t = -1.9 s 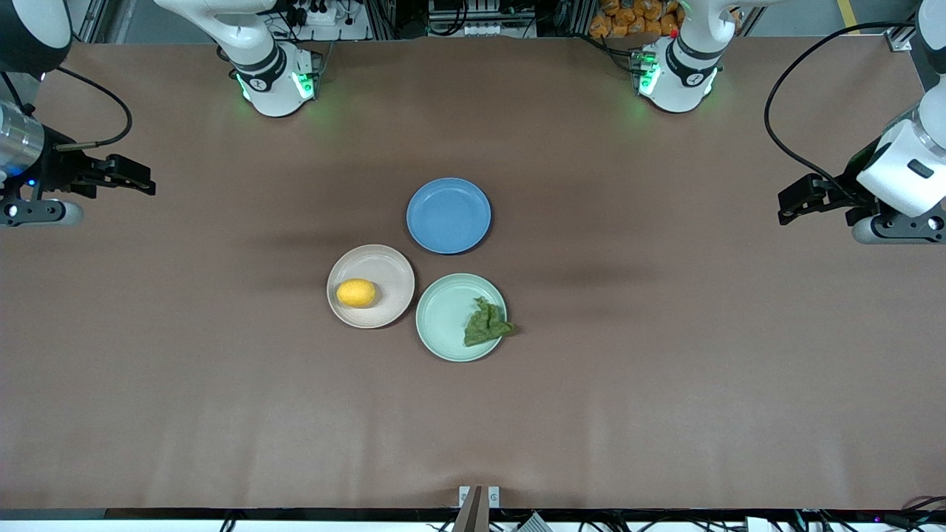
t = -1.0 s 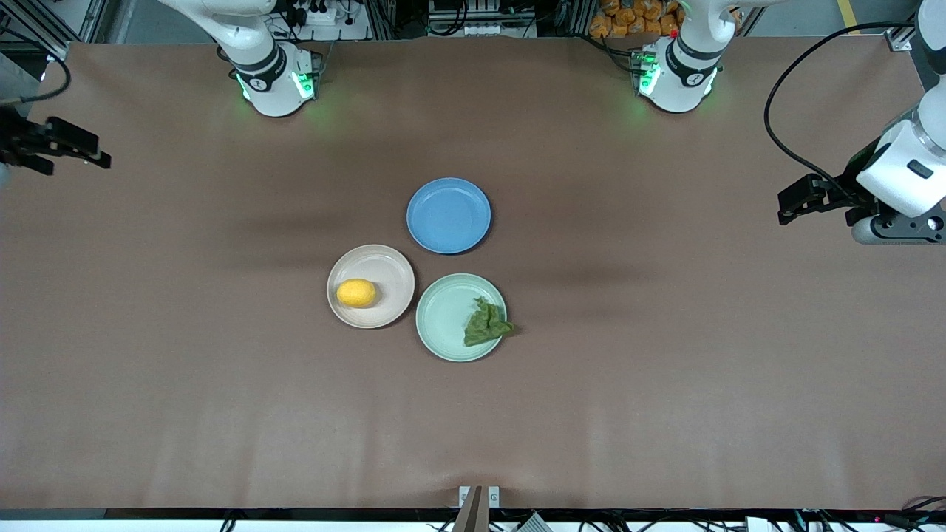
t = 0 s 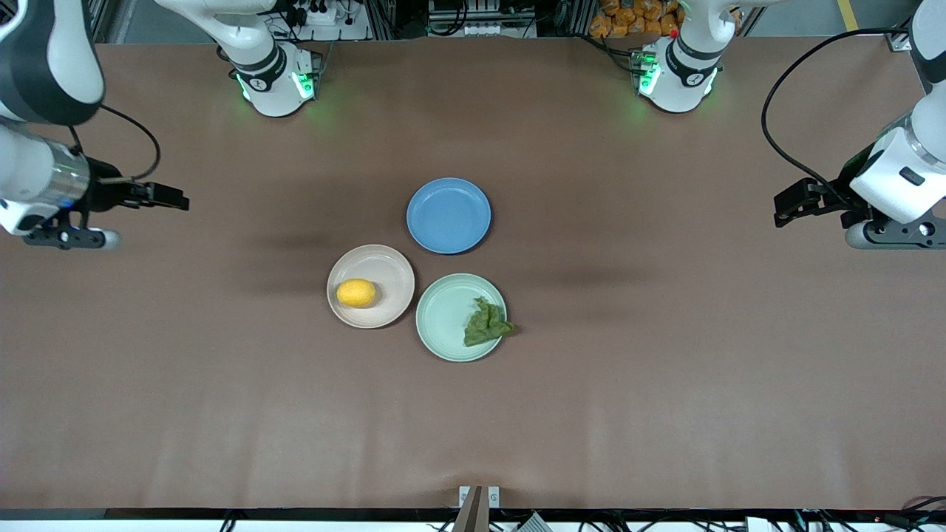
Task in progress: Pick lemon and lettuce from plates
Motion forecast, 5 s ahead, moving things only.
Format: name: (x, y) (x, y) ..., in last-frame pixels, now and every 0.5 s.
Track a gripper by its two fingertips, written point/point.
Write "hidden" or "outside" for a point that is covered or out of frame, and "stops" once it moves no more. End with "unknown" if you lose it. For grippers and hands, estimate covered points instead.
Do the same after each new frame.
yellow lemon: (356, 294) (356, 294) (356, 294) (356, 294) (356, 294) (356, 294) (356, 294) (356, 294) (356, 294) (348, 294) (326, 295)
robot's left gripper: (780, 221)/(842, 221) (773, 222)/(834, 222) (710, 243)/(766, 246) (629, 267)/(677, 270) (562, 290)/(605, 290) (522, 296)/(561, 293) (510, 304)/(547, 299) (497, 312)/(533, 305) (496, 318)/(525, 310) (495, 325)/(521, 316) (493, 323)/(511, 316)
robot's right gripper: (142, 204)/(187, 205) (215, 239)/(254, 246) (269, 259)/(306, 276) (287, 276)/(323, 295) (317, 284)/(353, 301) (332, 288)/(366, 306) (333, 290)/(362, 314) (345, 282)/(370, 310) (346, 284)/(369, 309) (340, 287)/(364, 310) (318, 291)/(345, 313)

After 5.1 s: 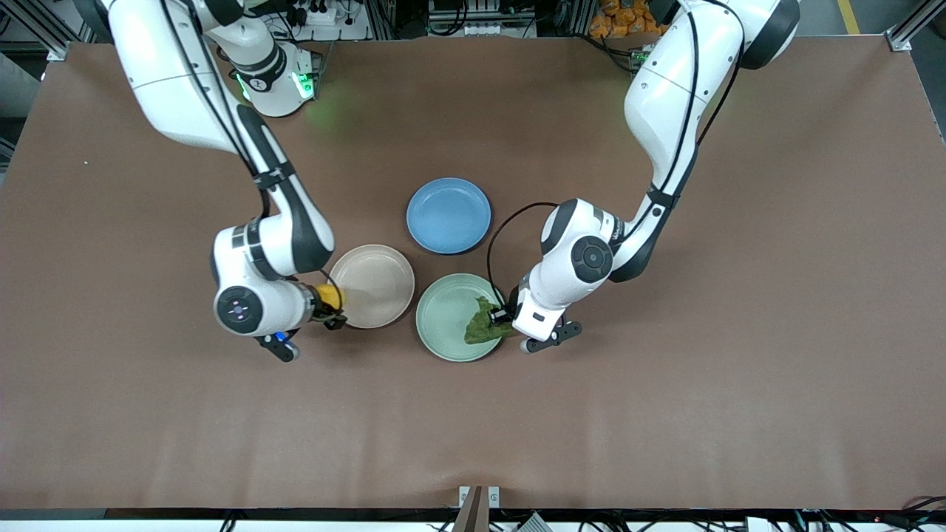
yellow lemon: (322, 296) (298, 297) (274, 297) (239, 299) (204, 300) (212, 301) stops
green lettuce leaf: (488, 322) (489, 321) (501, 320) (534, 313) (568, 306) (606, 295) (639, 287) (656, 279) (676, 273) (678, 273) (656, 299)
robot's left gripper: (494, 323)/(509, 317) (501, 321)/(502, 321) (503, 323)/(504, 323) (523, 323)/(524, 322) (562, 308)/(563, 308) (603, 296)/(604, 296) (639, 285)/(640, 285) (648, 278)/(649, 278) (675, 274)/(676, 273) (681, 270)/(683, 270) (667, 273)/(701, 269)
robot's right gripper: (313, 290)/(340, 312) (288, 292)/(317, 312) (261, 295)/(292, 312) (217, 300)/(249, 311) (189, 301)/(222, 310) (196, 302)/(230, 310) (194, 298)/(231, 307) (191, 261)/(229, 268) (166, 200)/(211, 204) (100, 154)/(154, 159) (4, 99)/(72, 101)

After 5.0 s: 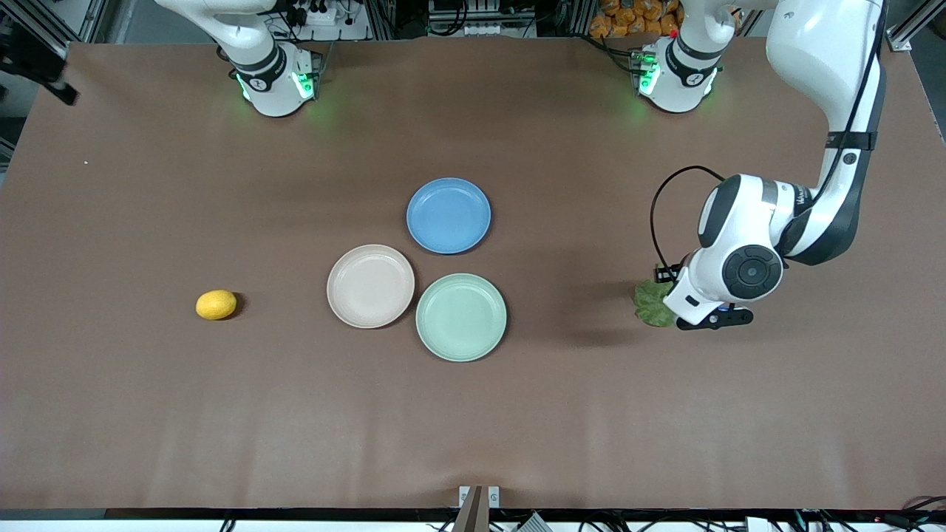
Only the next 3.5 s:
robot's left gripper: (667, 273)/(701, 269) (664, 275)/(709, 269) (683, 279)/(730, 276) (703, 273)/(754, 270) (726, 258)/(779, 253) (748, 238)/(806, 233) (770, 224)/(831, 219) (787, 211)/(850, 204)
robot's right gripper: (4, 99)/(72, 101) outside/(29, 98) outside/(48, 117) outside/(44, 129) outside/(50, 151) outside/(42, 146) outside outside

